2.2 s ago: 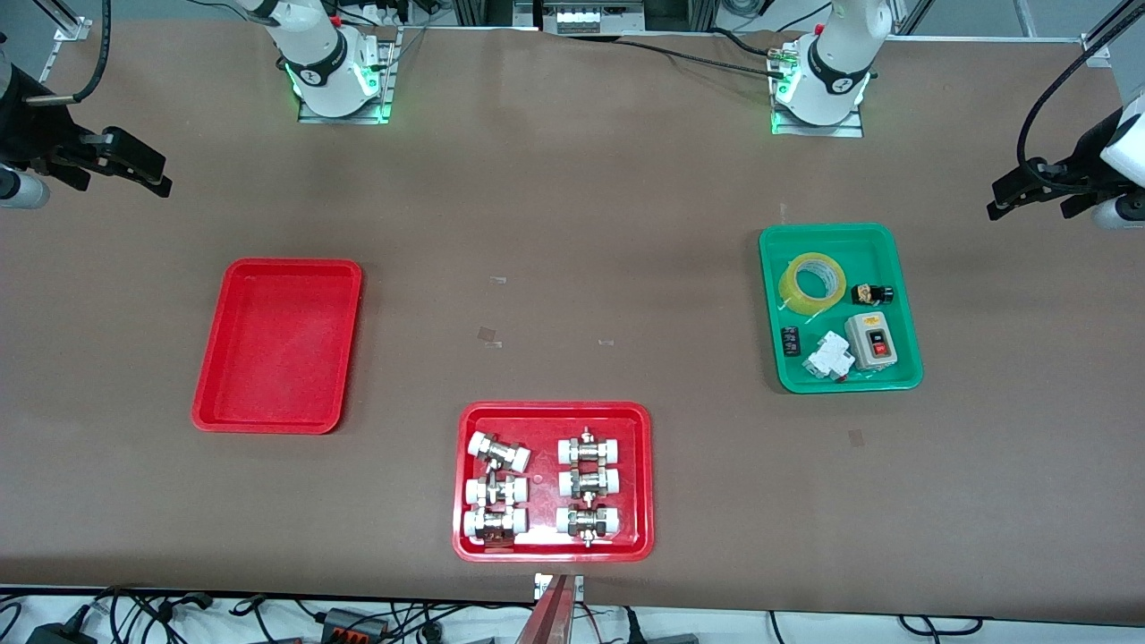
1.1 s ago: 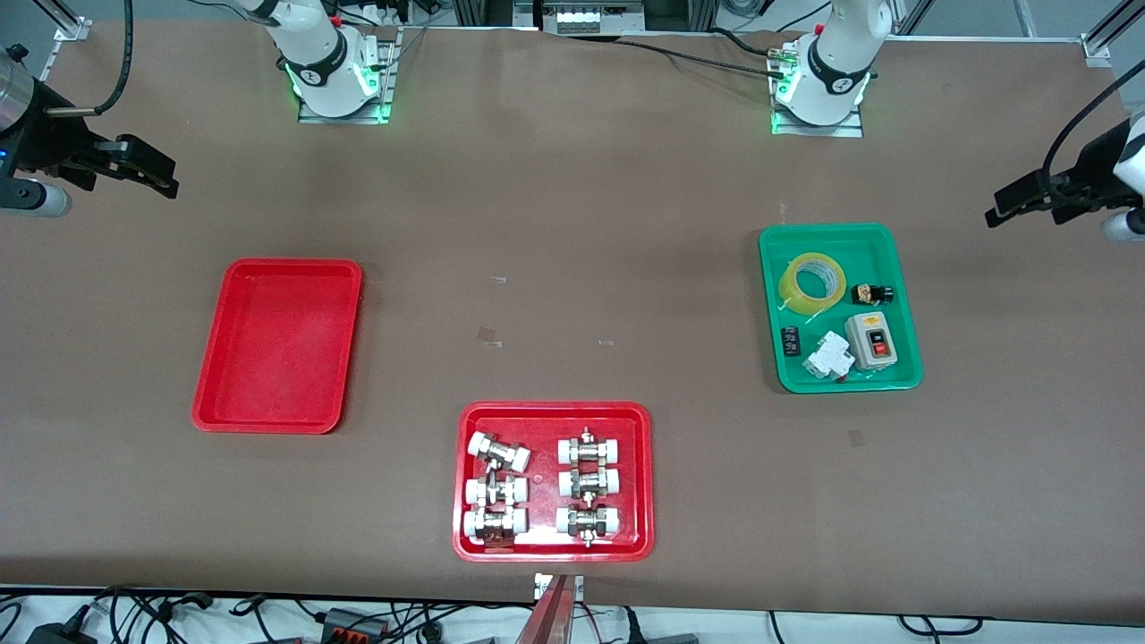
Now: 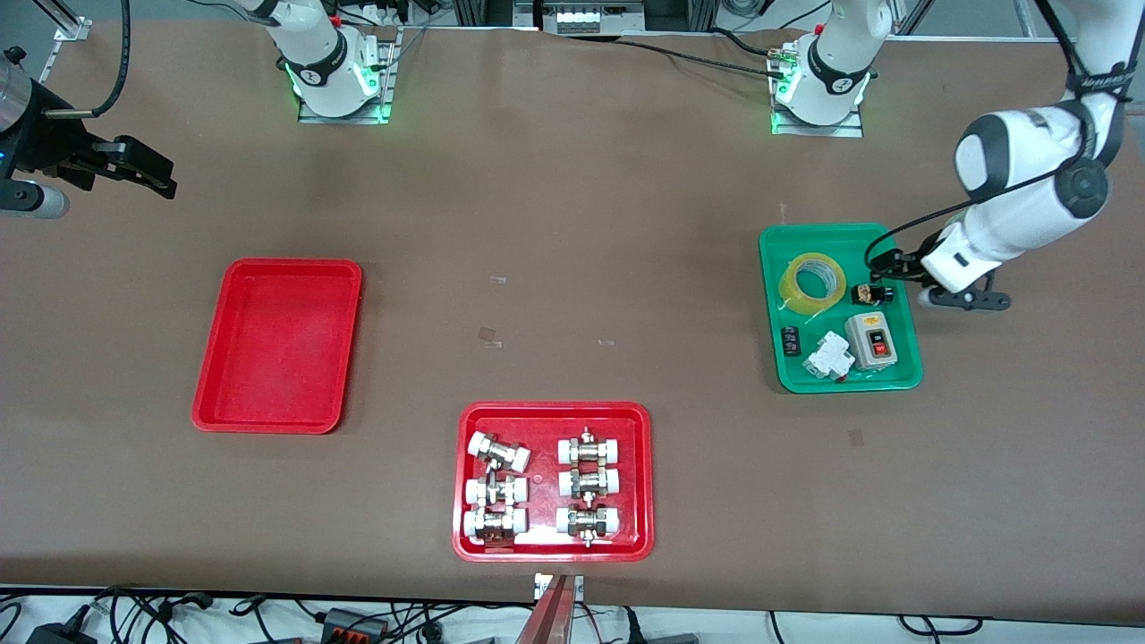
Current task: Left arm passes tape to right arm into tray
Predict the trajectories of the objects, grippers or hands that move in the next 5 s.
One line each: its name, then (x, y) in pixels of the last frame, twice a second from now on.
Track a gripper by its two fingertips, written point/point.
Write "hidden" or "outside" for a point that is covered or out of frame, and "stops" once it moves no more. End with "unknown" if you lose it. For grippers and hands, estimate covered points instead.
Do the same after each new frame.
yellow tape roll: (812, 283) (812, 283) (812, 283) (813, 283) (814, 283) (820, 280) (858, 269) (813, 273) (711, 291) (597, 313) (532, 328)
robot's left gripper: (874, 279)/(922, 283) (846, 290)/(891, 296) (824, 285)/(868, 291) (822, 281)/(863, 287) (831, 284)/(848, 287) (836, 283)/(846, 284) (888, 272)/(900, 274) (870, 260)/(882, 263) (653, 303)/(663, 300) (588, 301)/(597, 294) (546, 317)/(553, 308)
robot's right gripper: (94, 184)/(170, 192) (94, 183)/(170, 191) (95, 183)/(170, 190) (96, 181)/(171, 188) (98, 179)/(173, 187) (99, 177)/(175, 185) (99, 177)/(175, 184) (99, 176)/(175, 184) (144, 184)/(211, 182) (240, 232)/(282, 217) (325, 289)/(350, 272)

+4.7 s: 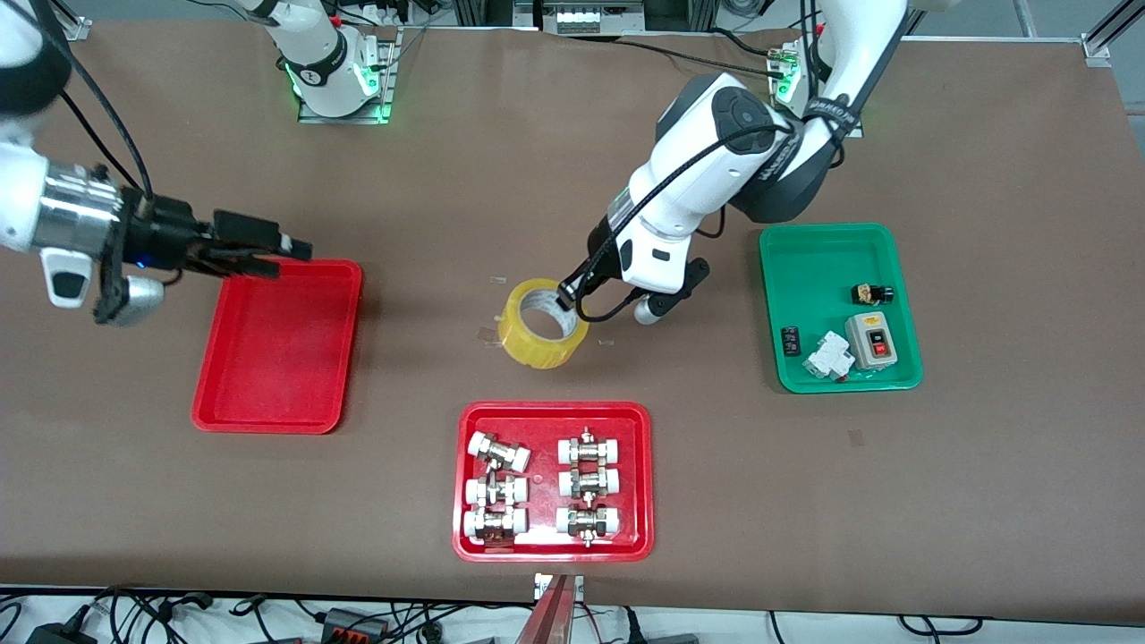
yellow tape roll: (542, 324) (522, 332) (503, 340) (488, 345) (488, 343) (488, 342) (482, 348) (430, 348) (336, 335) (290, 323) (278, 326)
robot's left gripper: (562, 304)/(571, 297) (529, 316)/(533, 306) (489, 313)/(491, 302) (494, 319)/(496, 308) (494, 319)/(496, 308) (495, 316)/(497, 305) (507, 324)/(510, 305) (626, 347)/(644, 296) (868, 316)/(898, 280) (960, 229)/(1021, 222) (909, 193)/(975, 189)
robot's right gripper: (279, 271)/(310, 253) (372, 289)/(401, 269) (445, 319)/(481, 298) (436, 333)/(470, 312) (434, 344)/(469, 324) (455, 347)/(477, 335) (455, 349)/(477, 336) (424, 352)/(444, 341) (270, 334)/(277, 330) (254, 321)/(258, 315) (260, 327)/(267, 318)

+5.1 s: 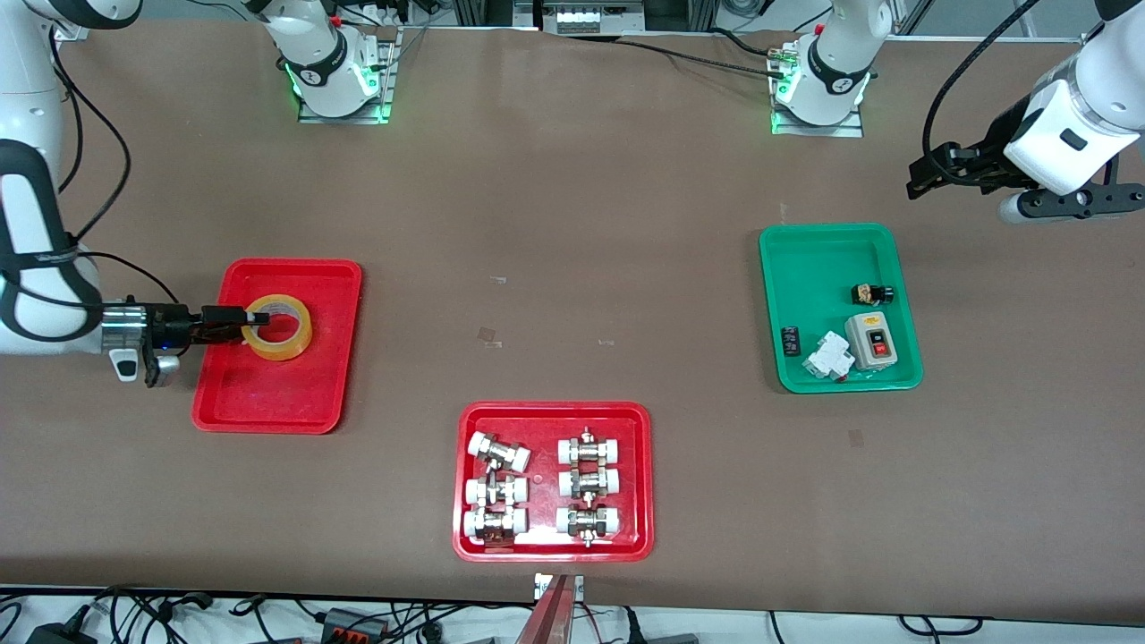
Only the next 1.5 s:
robot's right gripper: (257, 330)/(268, 319) (211, 364)/(247, 337) (157, 353)/(208, 328) (143, 258)/(210, 254)

